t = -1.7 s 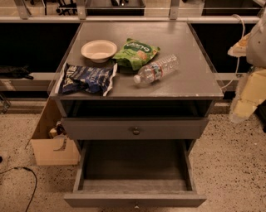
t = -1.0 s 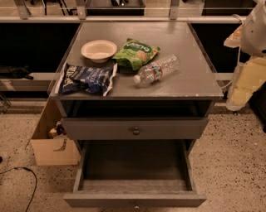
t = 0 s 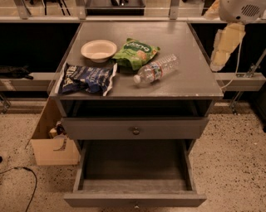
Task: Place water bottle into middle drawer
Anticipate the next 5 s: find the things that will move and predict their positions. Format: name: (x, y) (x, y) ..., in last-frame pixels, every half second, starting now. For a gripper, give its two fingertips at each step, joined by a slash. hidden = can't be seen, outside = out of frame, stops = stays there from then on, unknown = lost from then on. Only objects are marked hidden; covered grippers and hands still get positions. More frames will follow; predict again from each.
robot gripper with yellow fingers: (205, 16)/(215, 69) (200, 14)/(210, 66) (191, 15)/(204, 65) (180, 18)/(197, 64) (169, 20)/(191, 63) (167, 20)/(189, 62) (164, 22)/(186, 64) (161, 24)/(184, 65) (159, 30)/(181, 70) (157, 39)/(177, 75) (153, 45)/(173, 78)

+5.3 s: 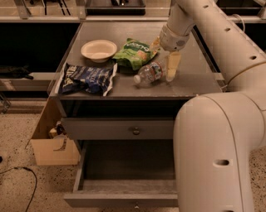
clear plastic water bottle: (158, 69) (155, 67) (153, 67) (157, 66) (163, 65) (169, 64) (175, 63) (180, 84) (179, 103) (180, 108) (181, 123)
robot gripper with yellow fingers: (150, 49)/(169, 79) (152, 58)/(162, 75) (152, 58)/(161, 74) (156, 57)/(164, 73) (162, 55)/(171, 73) (170, 54)/(178, 73) (178, 52)/(186, 73) (183, 71)/(188, 96) (182, 90)/(186, 116) (184, 96)/(187, 121) (185, 113)/(187, 137)

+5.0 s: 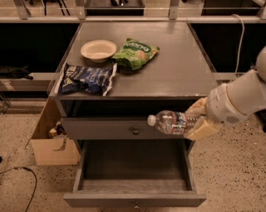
clear plastic water bottle: (181, 123) (172, 141) (162, 150) (161, 150) (161, 152) (161, 156) (158, 160) (150, 168) (146, 170) (145, 171) (143, 171)
robot gripper with yellow fingers: (185, 113)/(187, 137) (178, 131)/(179, 154) (167, 141)/(168, 161) (166, 142)/(167, 162) (165, 144)/(166, 163) (165, 149)/(166, 167) (162, 153)/(162, 170) (154, 161)/(154, 177) (150, 164)/(150, 179) (149, 165)/(149, 180) (148, 166)/(147, 181)

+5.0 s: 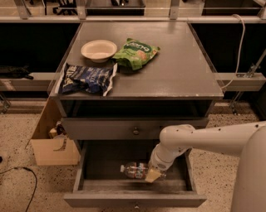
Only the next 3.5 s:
robot gripper with yellow fingers: (148, 166)/(147, 181) (146, 165)/(144, 179) (145, 166)/(144, 180) (145, 168)/(144, 181) (145, 168)/(144, 181) (145, 168)/(144, 181) (145, 168)/(144, 181) (146, 162)/(145, 189)

